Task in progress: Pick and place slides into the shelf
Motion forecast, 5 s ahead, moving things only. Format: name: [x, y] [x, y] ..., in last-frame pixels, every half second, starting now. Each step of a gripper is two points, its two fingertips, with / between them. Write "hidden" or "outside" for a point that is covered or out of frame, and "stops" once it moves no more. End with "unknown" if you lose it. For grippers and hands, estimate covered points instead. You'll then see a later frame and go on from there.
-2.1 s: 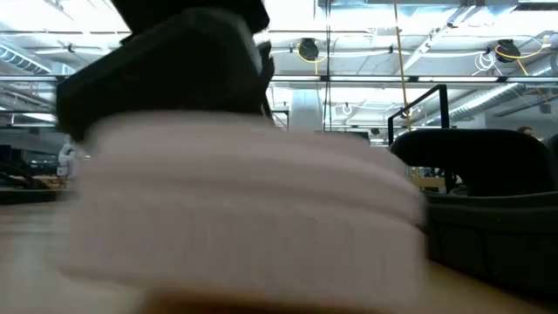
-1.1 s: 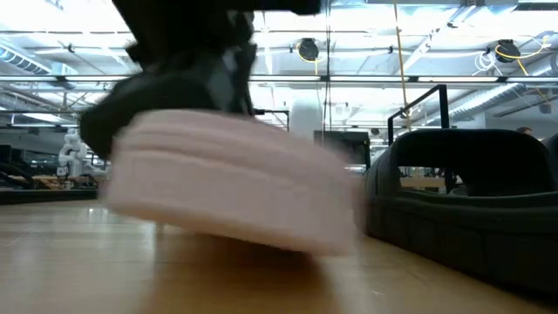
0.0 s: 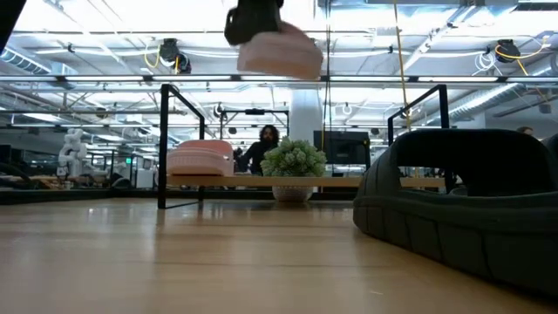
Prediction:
pink slide sandal: [281, 52] [272, 98] [266, 124] [265, 141] [260, 147] [256, 150] [252, 152] [248, 154] stops
pink slide sandal: [200, 158] [200, 158] [200, 158] [200, 158] [200, 158] [198, 158] [194, 158] [190, 158] stops
wooden shelf with black frame: [305, 159] [305, 159] [305, 159] [305, 159] [305, 159] [304, 159] [300, 159] [296, 159] stops
robot's left gripper: [279, 40]/[279, 40] [277, 83]/[277, 83] [273, 116]/[273, 116] [270, 131]/[270, 131] [264, 137]/[264, 137] [258, 151]/[258, 151] [257, 151]/[257, 154] [258, 144]/[258, 146] [253, 148]/[253, 151] stops

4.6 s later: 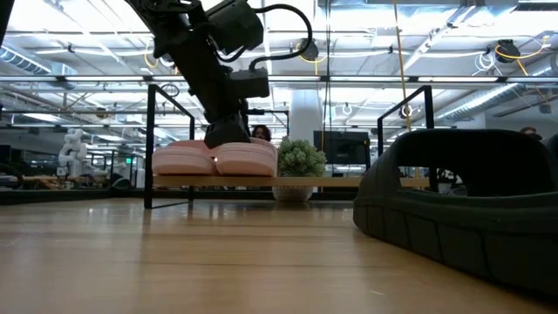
robot's left gripper: [253, 146]/[253, 153] [253, 145]/[253, 151] [252, 141]/[253, 148] [251, 143]/[250, 149] [251, 141]/[251, 147] [252, 140]/[252, 147] [251, 126]/[251, 133] [252, 39]/[254, 40] outside outside [144, 1]/outside
robot's right gripper: outside outside outside outside outside outside outside outside outside [505, 54]/[494, 55] [504, 101]/[494, 102]

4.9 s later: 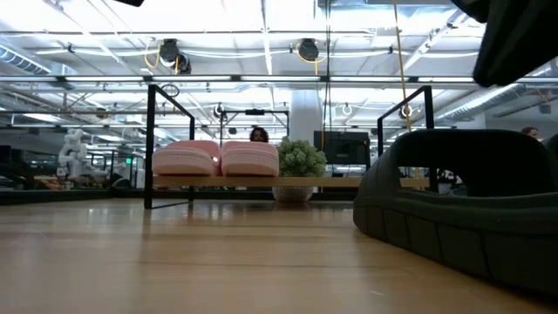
robot's left gripper: [144, 1]/outside [144, 1]/outside [150, 5]/outside [150, 6]/outside [149, 6]/outside [149, 6]/[143, 0] [149, 8]/[142, 3] [150, 9]/[144, 3] [154, 10]/[148, 6] stops
robot's right gripper: [482, 105]/[474, 105] [499, 94]/[489, 95] [526, 89]/[493, 96] [507, 114]/[477, 117] [499, 134]/[472, 134] [484, 156]/[462, 152] [494, 163]/[473, 158] [547, 144]/[516, 141] [526, 139]/[502, 136] [534, 156]/[527, 155] [493, 92]/[488, 93]

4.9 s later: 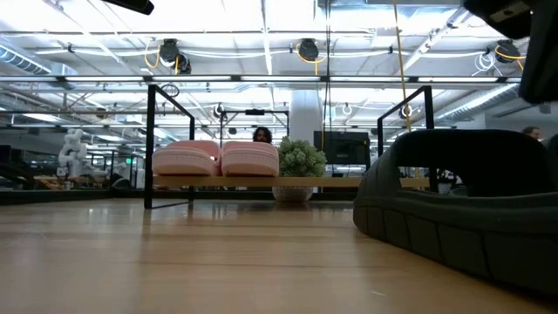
robot's right gripper: [517, 120]/[511, 120] [441, 40]/[437, 42] [416, 96]/[413, 99] [417, 120]/[404, 133] [425, 116]/[402, 142] [432, 128]/[412, 158] [422, 147]/[402, 175] [419, 144]/[399, 174] [430, 146]/[407, 177] [441, 164]/[416, 196] [455, 148]/[428, 186]

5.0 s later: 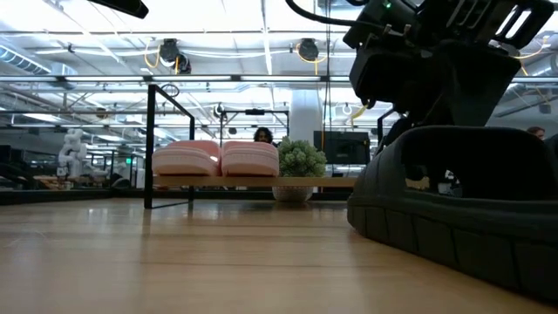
black slide sandal: [466, 208] [469, 208] [471, 209] [471, 208] [462, 206] [382, 142] [349, 68] [334, 8] [338, 6] [340, 4] hidden
robot's left gripper: [148, 14]/[142, 9] [149, 14]/[142, 9] [149, 14]/[142, 9] [149, 14]/[142, 9] [149, 14]/[142, 9] [149, 14]/[142, 9] [159, 22]/[155, 18] [168, 33]/[164, 29] outside [267, 5]/outside outside
robot's right gripper: [455, 148]/[428, 186] [461, 124]/[430, 168] [469, 175]/[453, 194] [459, 166]/[452, 175] [426, 158]/[426, 159] [401, 66]/[401, 66] [390, 41]/[390, 41] [374, 8]/[374, 8] outside outside outside

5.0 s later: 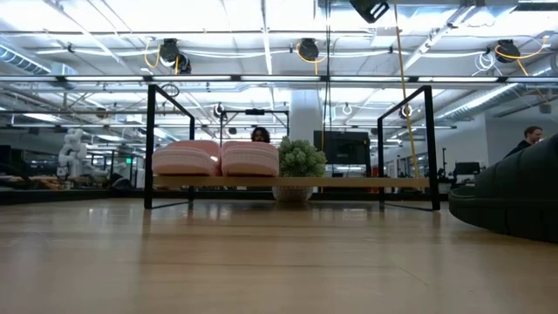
black slide sandal: hidden hidden hidden [331, 1] hidden hidden hidden hidden hidden hidden [316, 4]

